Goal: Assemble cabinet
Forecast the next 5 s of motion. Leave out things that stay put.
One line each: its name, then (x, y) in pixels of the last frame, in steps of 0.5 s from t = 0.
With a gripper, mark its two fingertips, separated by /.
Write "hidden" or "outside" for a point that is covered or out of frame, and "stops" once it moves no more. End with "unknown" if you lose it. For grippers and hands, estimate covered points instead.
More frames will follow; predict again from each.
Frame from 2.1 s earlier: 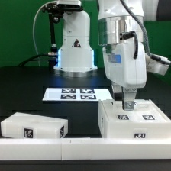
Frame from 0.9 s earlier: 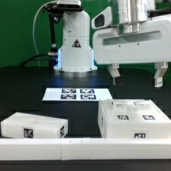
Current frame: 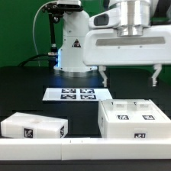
white cabinet body with doors: (133, 121) (133, 121) (133, 121) (133, 121) (133, 121) (133, 121) (131, 119) (129, 120) stops
gripper: (111, 86)/(148, 86) (106, 88)/(141, 89) (103, 103)/(136, 105) (110, 112)/(143, 113) (110, 113)/(142, 115) (120, 114)/(130, 115) (123, 109)/(123, 109) (136, 85)/(136, 85) (129, 86)/(135, 86) (94, 96)/(124, 97) (102, 108)/(134, 108)

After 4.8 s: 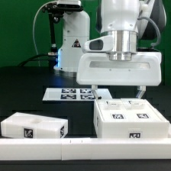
white cabinet body with doors: (129, 121) (129, 121) (129, 121) (130, 121) (132, 118) (131, 114) (131, 113) (135, 111) (134, 111) (131, 102) (137, 110)
gripper: (101, 104)/(134, 105) (102, 112)/(134, 112) (112, 112)/(123, 112) (114, 112)/(121, 112) (116, 107)/(124, 107) (120, 96)/(128, 96) (121, 95)/(128, 95) (122, 86)/(130, 86) (121, 85)/(129, 85) (121, 61)/(129, 61) (132, 70)/(140, 71)

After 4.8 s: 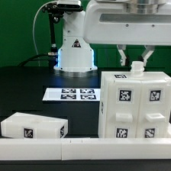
white cabinet top block with hole: (34, 127) (34, 127) (34, 127) (34, 127) (34, 127) (34, 127) (34, 127) (34, 127) (35, 127) (35, 127) (43, 112)
gripper: (129, 65)/(138, 65) (130, 73)/(137, 74) (102, 68)/(126, 68) (84, 69)/(124, 68) (47, 75)/(85, 71) (32, 82)/(68, 76) (13, 109)/(47, 98) (11, 120)/(43, 109) (10, 125)/(37, 115) (13, 124)/(34, 115) (27, 99)/(43, 93)

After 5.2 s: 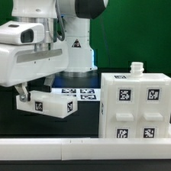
white cabinet top block with hole: (47, 104) (51, 101) (52, 100) (43, 101) (27, 102) stops
gripper: (26, 100)/(43, 94) (41, 94)/(60, 90) (33, 94)/(53, 91) (25, 94)/(46, 92) (15, 95)/(35, 93) (11, 96)/(40, 93) (19, 90)/(50, 87) (4, 88)/(38, 84) (3, 89)/(37, 84) (13, 95)/(47, 95) (9, 97)/(43, 97)

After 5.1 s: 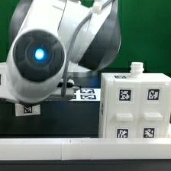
white cabinet top block with hole: (27, 103) (27, 103) (27, 103) (27, 103) (27, 100) (29, 86) (30, 73) (32, 75) (33, 81) (30, 84) (12, 85)
gripper: (9, 97)/(42, 97) (8, 100)/(41, 101) (7, 102)/(40, 103) (8, 106)/(41, 107) (7, 106)/(41, 107) (13, 106)/(36, 107) (13, 83)/(37, 84) (16, 68)/(42, 69) (22, 59)/(51, 59) (19, 62)/(48, 63) outside/(26, 61)

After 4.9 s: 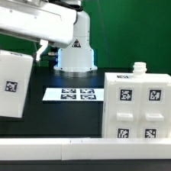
white cabinet top block with hole: (11, 84) (13, 91) (45, 96) (44, 94) (39, 88) (18, 88) (13, 92) (31, 96) (34, 102) stops
gripper: (1, 55)/(31, 61) outside/(30, 68) (31, 68)/(61, 72) (31, 70)/(60, 71) (21, 63)/(51, 62) outside/(24, 64) (6, 71)/(34, 75) (18, 74)/(46, 77) (14, 77)/(52, 80) (13, 74)/(53, 75) (21, 73)/(62, 68)

